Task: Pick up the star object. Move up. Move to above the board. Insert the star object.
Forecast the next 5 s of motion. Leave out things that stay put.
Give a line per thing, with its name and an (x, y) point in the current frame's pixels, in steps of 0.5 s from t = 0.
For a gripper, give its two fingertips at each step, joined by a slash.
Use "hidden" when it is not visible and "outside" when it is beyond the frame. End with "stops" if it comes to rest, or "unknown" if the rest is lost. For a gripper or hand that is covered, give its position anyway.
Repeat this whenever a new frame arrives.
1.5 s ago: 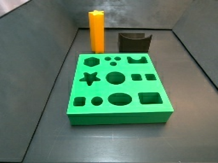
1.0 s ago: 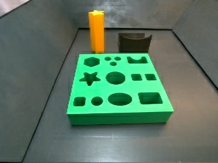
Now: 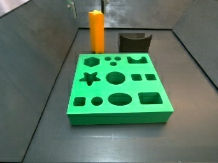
orange star peg: (97, 32) (97, 32) (97, 32) (97, 32) (97, 32) (97, 32) (97, 32) (96, 32) (96, 31) (96, 24) (96, 17)
gripper: (103, 13)/(78, 17) (105, 10)/(81, 14) (108, 16)/(85, 20) (110, 19)/(88, 23) (108, 27)/(87, 30) (107, 28)/(85, 30) (102, 28)/(92, 29) (102, 27)/(92, 28) (102, 27)/(92, 28) (102, 21)/(92, 22) (101, 11)/(91, 12)

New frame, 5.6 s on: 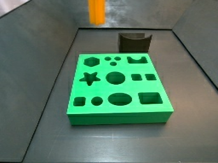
orange star peg: (97, 9) (97, 4) (99, 2) (102, 3) (104, 5) (106, 6) (105, 13) (102, 17) (99, 23) (97, 31) (95, 38)
gripper: outside outside outside outside outside outside outside outside (107, 6)/(89, 8) (103, 24)/(87, 27) (103, 32)/(87, 35)

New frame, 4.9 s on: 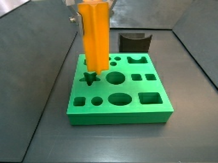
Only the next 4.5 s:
orange star peg: (96, 37) (94, 44) (92, 48) (90, 49) (88, 50) (88, 51) (88, 53) (90, 58) (90, 63) (89, 65)
gripper: (103, 31)/(88, 34) (100, 41)/(85, 44) (99, 43)/(84, 46) (98, 44)/(83, 47) (95, 46)/(79, 49) (93, 46)/(78, 49) (96, 48)/(81, 50) (98, 52)/(84, 55) (97, 58)/(83, 61) (96, 61)/(82, 64)

